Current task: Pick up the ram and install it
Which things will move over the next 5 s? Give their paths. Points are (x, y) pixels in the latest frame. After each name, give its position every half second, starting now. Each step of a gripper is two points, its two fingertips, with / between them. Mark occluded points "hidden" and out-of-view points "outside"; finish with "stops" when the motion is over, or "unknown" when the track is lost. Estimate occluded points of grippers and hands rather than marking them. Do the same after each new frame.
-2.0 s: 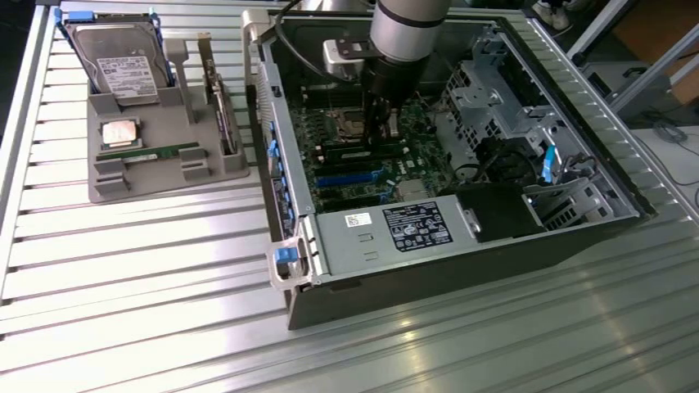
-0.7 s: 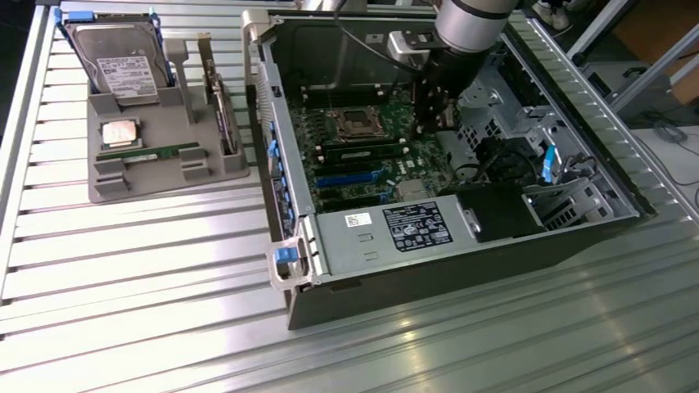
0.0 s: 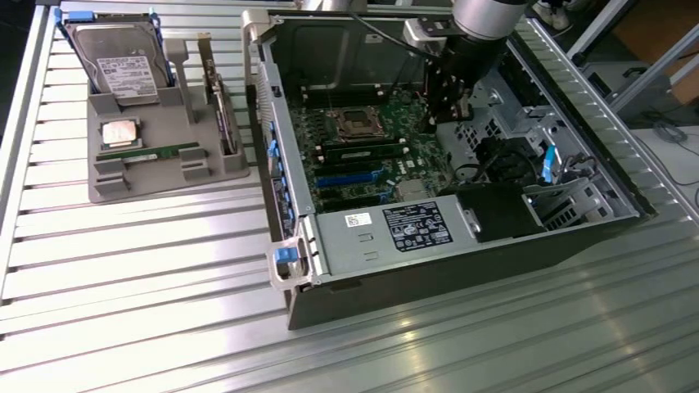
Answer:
black robot gripper: (423, 132)/(427, 132) (422, 132)/(426, 132) (411, 136)/(415, 136) (408, 139)/(412, 139) (406, 142)/(410, 142) (403, 144)/(407, 144) (401, 145)/(405, 145) (400, 145)/(404, 145) (400, 147)/(404, 147) (391, 147)/(395, 147) (376, 145)/(381, 145)

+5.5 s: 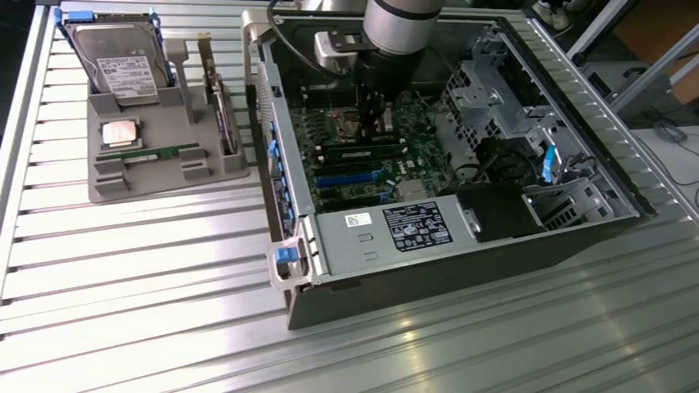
black robot gripper: (362, 144)/(366, 144) (354, 146)/(358, 146) (347, 147)/(351, 147) (346, 147)/(351, 147) (348, 147)/(352, 147) (350, 147)/(354, 147) (351, 147)/(356, 147) (365, 146)/(369, 146) (381, 144)/(386, 144) (392, 142)/(396, 142) (398, 140)/(402, 140)

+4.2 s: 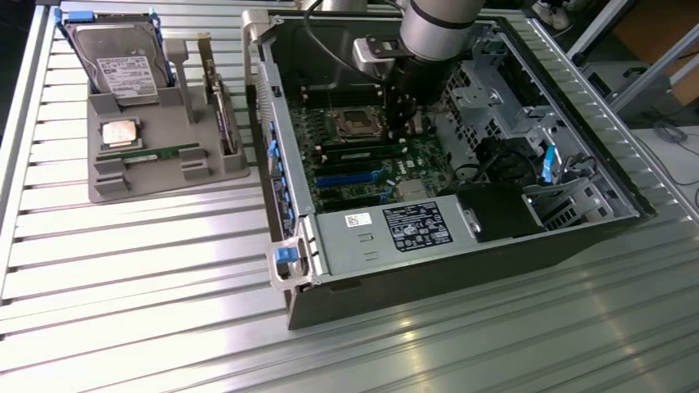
black robot gripper: (388, 143)/(392, 143) (394, 141)/(398, 141) (400, 139)/(405, 139) (410, 135)/(414, 135) (421, 128)/(426, 128) (431, 122)/(435, 122) (438, 117)/(442, 117) (441, 112)/(445, 112) stops

